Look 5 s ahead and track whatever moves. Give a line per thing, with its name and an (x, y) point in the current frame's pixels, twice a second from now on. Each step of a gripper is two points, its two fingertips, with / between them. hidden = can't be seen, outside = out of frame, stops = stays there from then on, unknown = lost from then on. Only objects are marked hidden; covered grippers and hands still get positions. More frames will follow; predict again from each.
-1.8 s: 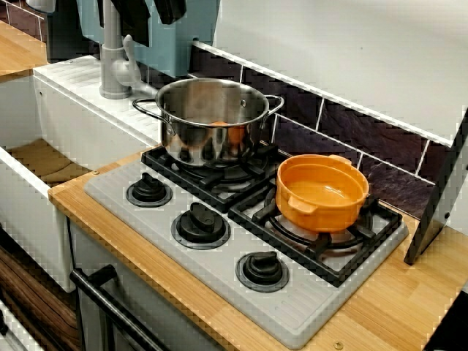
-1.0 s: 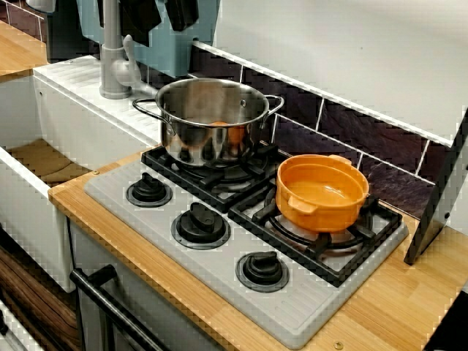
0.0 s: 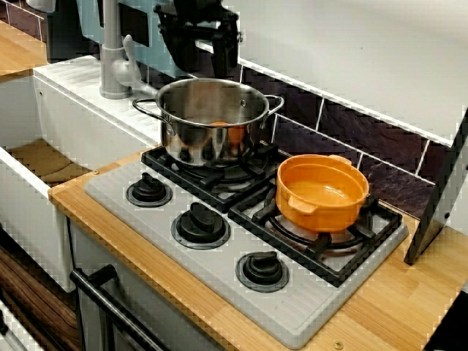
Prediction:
black robot gripper: (187, 70)/(222, 76) (186, 78)/(221, 86) (189, 85)/(224, 94) (192, 94)/(226, 103) (185, 106)/(219, 118) (185, 118)/(220, 129) (189, 119)/(224, 131) (185, 118)/(221, 128) (178, 112)/(215, 121) (186, 98)/(222, 107) (199, 82)/(236, 91)

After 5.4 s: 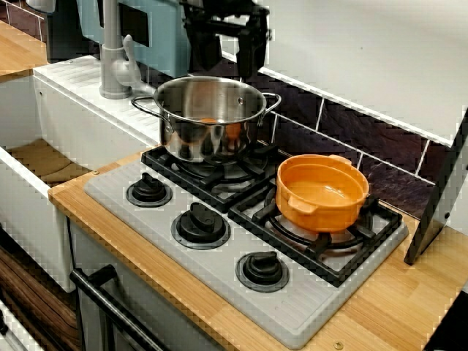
stainless steel pot: (208, 118) (208, 118) (208, 118) (208, 118) (208, 118) (208, 118) (204, 115) (198, 112) stops
orange casserole dish: (321, 192) (321, 192) (321, 192) (321, 192) (321, 192) (321, 192) (311, 168) (299, 138) (287, 101) (274, 63) (256, 32)
black robot gripper: (209, 69)/(246, 78) (222, 91)/(258, 101) (241, 111)/(278, 121) (256, 143)/(295, 155) (260, 159)/(296, 173) (263, 170)/(295, 184) (258, 149)/(282, 160) (251, 120)/(265, 126) (241, 86)/(253, 90) (228, 50)/(239, 52) (209, 21)/(220, 24)

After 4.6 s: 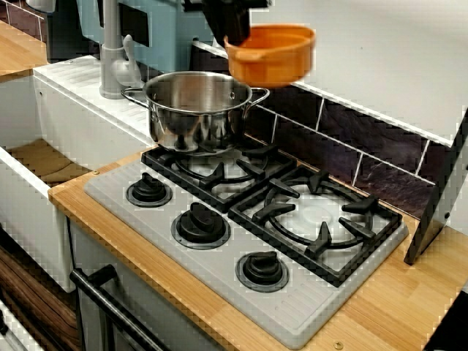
orange casserole dish: (270, 55) (252, 26) (238, 18) (231, 25) (227, 29) (224, 30) (224, 32) (227, 36) (229, 39) (240, 51) (267, 74)
black robot gripper: (224, 43)/(235, 45) (205, 16)/(216, 18) (190, 6)/(201, 8) (184, 10)/(195, 13) (180, 11)/(191, 16) (178, 10)/(189, 15) (179, 11)/(190, 17) (182, 15)/(193, 20) (185, 19)/(195, 25) (195, 32)/(206, 37) (224, 54)/(235, 59)

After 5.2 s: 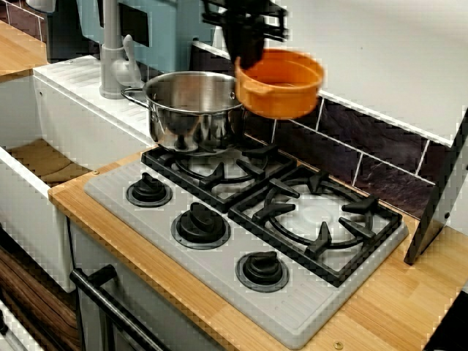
orange casserole dish: (279, 83) (302, 115) (313, 113) (308, 107) (309, 137) (312, 161) (316, 170) (318, 182) (317, 191) stops
black robot gripper: (235, 63)/(246, 68) (258, 93)/(269, 97) (268, 92)/(279, 97) (265, 88)/(277, 92) (266, 114)/(277, 118) (269, 135)/(280, 141) (273, 145)/(284, 150) (275, 156)/(287, 162) (269, 158)/(288, 167) (255, 149)/(289, 163) (250, 128)/(288, 142)

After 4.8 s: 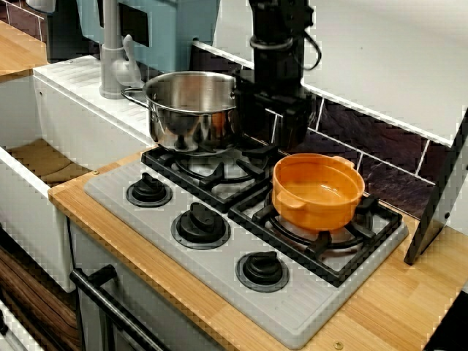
stainless steel pot: (197, 112) (197, 112) (197, 112) (197, 112) (197, 112) (197, 112) (197, 112) (197, 112) (198, 112) (202, 114) (206, 118)
black robot gripper: (251, 134)/(288, 148) (250, 120)/(287, 132) (244, 101)/(280, 113) (225, 89)/(259, 101) (211, 80)/(244, 93) (213, 94)/(247, 107) (216, 102)/(249, 115) (220, 114)/(253, 128) (226, 123)/(260, 138) (231, 131)/(266, 147) (232, 138)/(267, 155)

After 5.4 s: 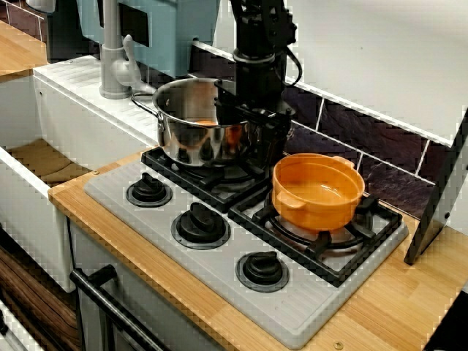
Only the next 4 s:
black robot gripper: (233, 143)/(266, 161) (235, 138)/(270, 155) (235, 130)/(272, 146) (227, 110)/(263, 121) (217, 95)/(253, 104) (206, 83)/(241, 92) (200, 83)/(234, 91) (194, 79)/(228, 88) (189, 84)/(223, 93)

